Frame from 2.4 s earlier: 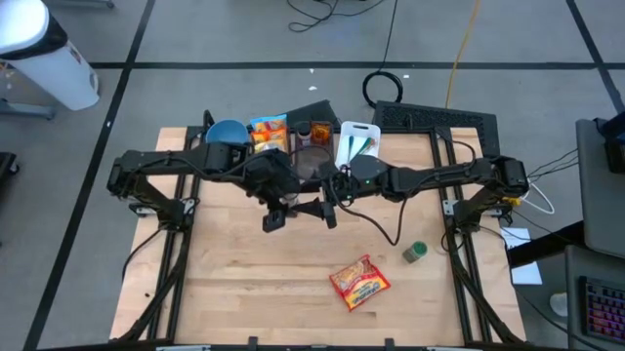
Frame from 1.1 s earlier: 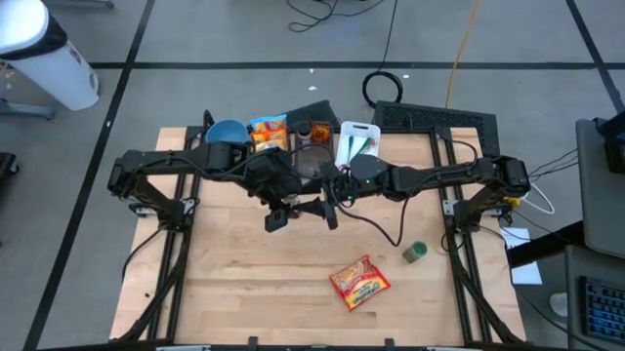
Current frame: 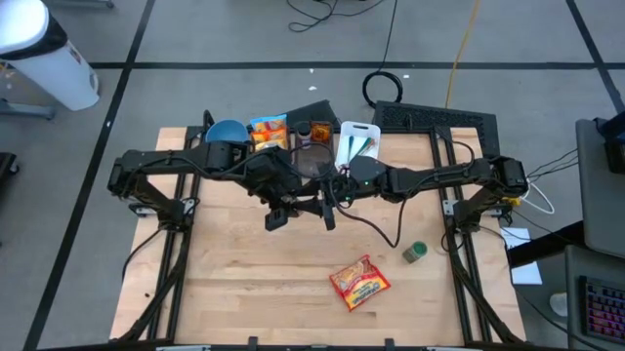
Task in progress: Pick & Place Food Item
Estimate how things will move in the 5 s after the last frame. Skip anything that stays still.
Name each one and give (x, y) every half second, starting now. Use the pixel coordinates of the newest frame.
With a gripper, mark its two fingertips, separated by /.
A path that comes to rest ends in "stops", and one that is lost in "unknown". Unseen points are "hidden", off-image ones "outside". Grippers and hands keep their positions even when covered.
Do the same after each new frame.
small white-capped bottle: (293, 203) (291, 202) (287, 180) hidden hidden hidden hidden hidden hidden hidden hidden
robot's left gripper: (297, 202)/(298, 215) (295, 203)/(296, 215) (287, 179)/(290, 191) (296, 156)/(300, 166) (303, 137)/(307, 147) (309, 142)/(313, 152) (314, 148)/(317, 159) (317, 150)/(319, 161) (319, 158)/(321, 169) stops
robot's right gripper: (291, 205)/(291, 195) (295, 204)/(295, 189) (312, 192)/(314, 176) (321, 197)/(325, 182) (342, 200)/(347, 190) stops

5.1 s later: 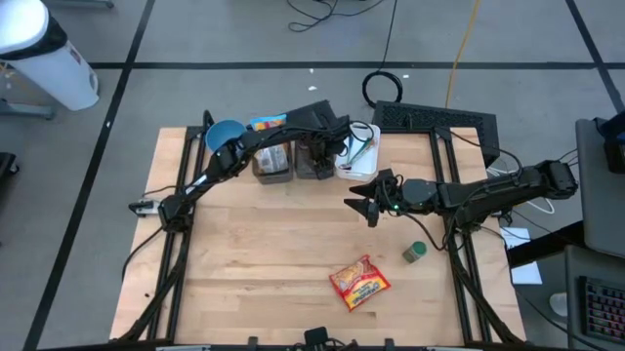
robot's left gripper: (317, 158)/(321, 170) (317, 152)/(320, 165) (318, 125)/(325, 138) (329, 122)/(335, 133) (330, 169)/(331, 184) (314, 216)/(315, 235) (322, 240)/(324, 257) (295, 233)/(290, 256) (255, 245)/(253, 269) (219, 226)/(216, 250) (235, 183)/(229, 202)
robot's right gripper: (344, 199)/(349, 189) (344, 199)/(349, 189) (344, 199)/(349, 189) (344, 199)/(348, 189) (345, 204)/(346, 193) (379, 212)/(377, 195) (386, 246)/(387, 226) (390, 258)/(391, 239) (371, 284)/(373, 267) (363, 277)/(367, 261) (381, 264)/(380, 245)

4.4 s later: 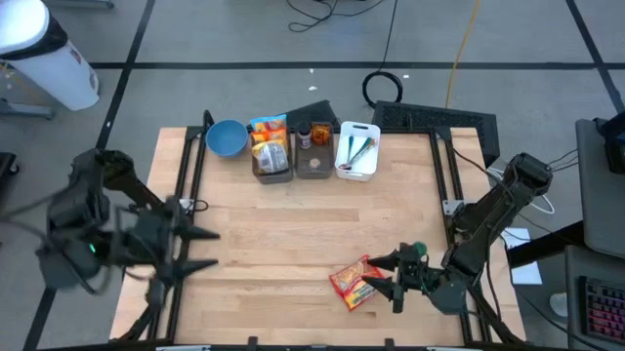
red and yellow food packet: (359, 283) (359, 283) (359, 283) (359, 283) (359, 283) (359, 283) (359, 283) (356, 283) (353, 281) (348, 267) (344, 252)
robot's left gripper: (224, 240)/(221, 264) (228, 191)/(221, 213) (252, 203)/(245, 215) (283, 229)/(278, 240) (283, 234)/(277, 245) (283, 233)/(277, 244) (284, 232)/(278, 242) (284, 232)/(278, 242) (284, 232)/(278, 242) (285, 229)/(279, 239) (285, 227)/(280, 237)
robot's right gripper: (363, 278)/(367, 263) (377, 266)/(377, 247) (380, 283)/(379, 266) (376, 298)/(380, 283) (383, 291)/(390, 280) (382, 287)/(387, 279) (382, 284)/(384, 280) (381, 283)/(382, 280) (376, 288)/(376, 288) (357, 267)/(357, 267) (349, 251)/(349, 251)

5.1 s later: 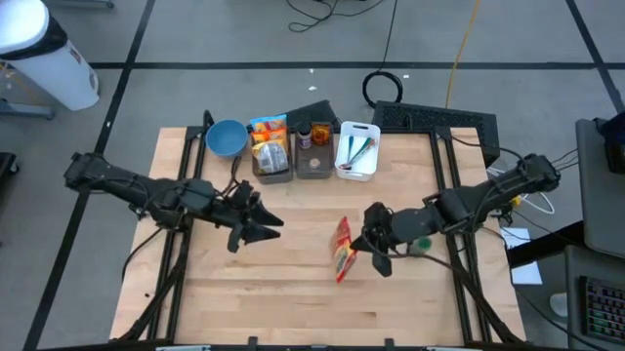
red and yellow food packet: (343, 250) (336, 260) (330, 269) (325, 274) (322, 274) (323, 274) (322, 275) (323, 275) (318, 261) (301, 234) (300, 199)
robot's left gripper: (285, 225)/(281, 235) (279, 204)/(278, 220) (312, 234)/(305, 251) (320, 237)/(312, 252) (321, 243)/(312, 258) (324, 248)/(315, 262) (323, 249)/(318, 257) (320, 255)/(319, 255) (316, 251)/(316, 251) (292, 227)/(292, 227) (288, 174)/(288, 174)
robot's right gripper: (350, 247)/(350, 247) (336, 266)/(336, 266) (332, 269)/(332, 269) (329, 273)/(329, 273) (324, 270)/(324, 270) (324, 269)/(324, 269) (325, 270)/(325, 270) (325, 270)/(325, 270) (323, 272)/(320, 262) (333, 225)/(335, 205) (339, 204)/(345, 190)

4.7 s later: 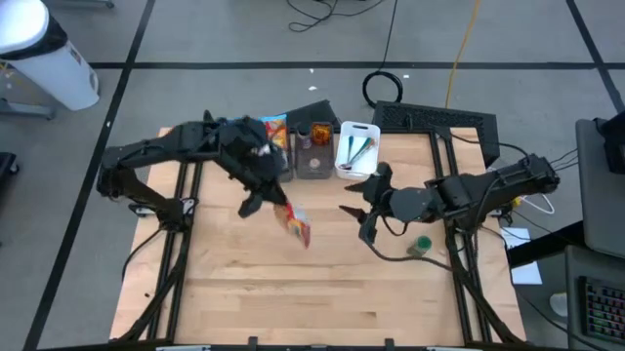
red and yellow food packet: (292, 221) (306, 184) (313, 164) (292, 163) (270, 148) (268, 152) (272, 162) stops
robot's left gripper: (289, 206)/(289, 206) (294, 165)/(294, 165) (307, 142)/(307, 142) (292, 147)/(292, 147) (265, 133)/(265, 133) (252, 144)/(252, 144) (261, 154)/(261, 154) (265, 152)/(265, 152) (264, 150)/(264, 150) (257, 151)/(257, 151) (259, 153)/(259, 153)
robot's right gripper: (339, 206)/(345, 189) (343, 200)/(348, 187) (359, 199)/(361, 185) (358, 207)/(358, 193) (350, 168)/(353, 156) (342, 163)/(345, 152) stops

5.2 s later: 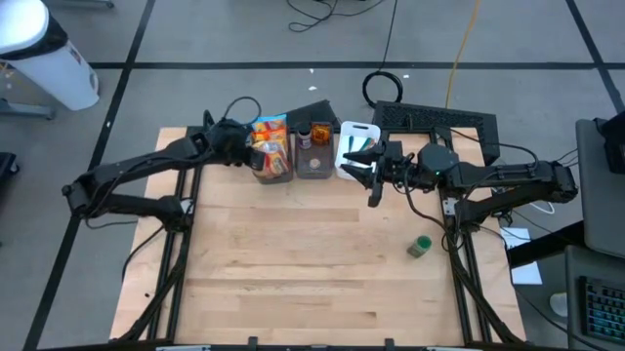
robot's left gripper: (261, 155)/(261, 155) (272, 158)/(272, 158) (275, 151)/(276, 151) (266, 155)/(274, 156) (271, 120)/(277, 123) (277, 92)/(274, 94) (284, 113)/(279, 120) (291, 126)/(288, 133) (306, 159)/(307, 167) (311, 167)/(312, 176) (311, 168)/(312, 175)
robot's right gripper: (341, 165)/(343, 156) (340, 166)/(342, 157) (340, 167)/(342, 158) (340, 167)/(342, 158) (340, 167)/(342, 157) (344, 163)/(346, 153) (372, 191)/(371, 181) (422, 233)/(417, 221) (448, 248)/(440, 231) (432, 252)/(427, 236) (428, 251)/(424, 234)

